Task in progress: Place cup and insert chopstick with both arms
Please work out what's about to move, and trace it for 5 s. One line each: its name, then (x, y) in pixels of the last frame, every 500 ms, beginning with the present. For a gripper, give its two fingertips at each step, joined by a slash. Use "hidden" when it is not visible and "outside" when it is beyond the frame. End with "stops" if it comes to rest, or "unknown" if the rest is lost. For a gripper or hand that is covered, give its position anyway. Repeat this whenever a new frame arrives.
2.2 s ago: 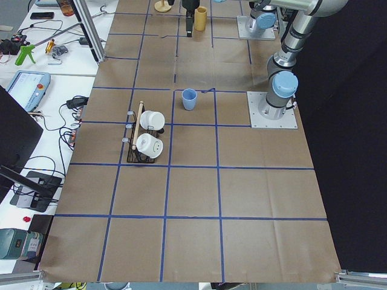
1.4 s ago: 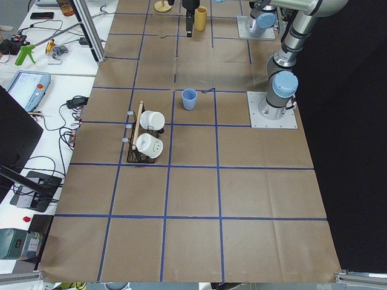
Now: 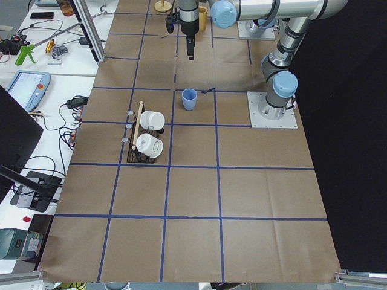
light blue cup: (189, 100) (189, 100) (189, 100) (189, 100) (189, 99) (188, 97) (185, 91) (180, 76) (177, 62) (175, 54) (175, 54)
right gripper: (191, 60)/(191, 57) (192, 75)/(192, 72) (192, 87)/(192, 84) (189, 93)/(189, 89) (187, 96)/(187, 92) (186, 93)/(186, 90) (185, 85)/(185, 83) (180, 69)/(180, 67) (177, 55)/(177, 53) (176, 47)/(176, 45) (177, 47)/(177, 44)

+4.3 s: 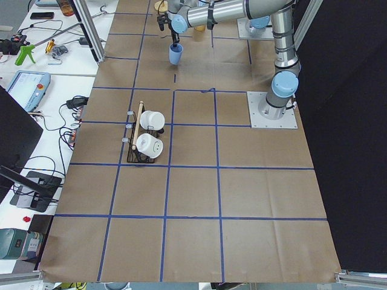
pink chopstick: hidden hidden hidden hidden hidden (176, 14) (175, 19) (174, 26) (172, 32) (173, 39) (171, 41)
right gripper: (175, 47)/(175, 45) (176, 47)/(176, 45) (177, 47)/(177, 44) (183, 39)/(183, 36) (185, 39)/(185, 36) (186, 40)/(186, 37) stops
left gripper: outside outside outside outside outside (172, 3)/(172, 2) (171, 8)/(171, 6) (169, 13)/(169, 12) (167, 18)/(167, 17) (167, 26)/(167, 24) (165, 23)/(165, 21)

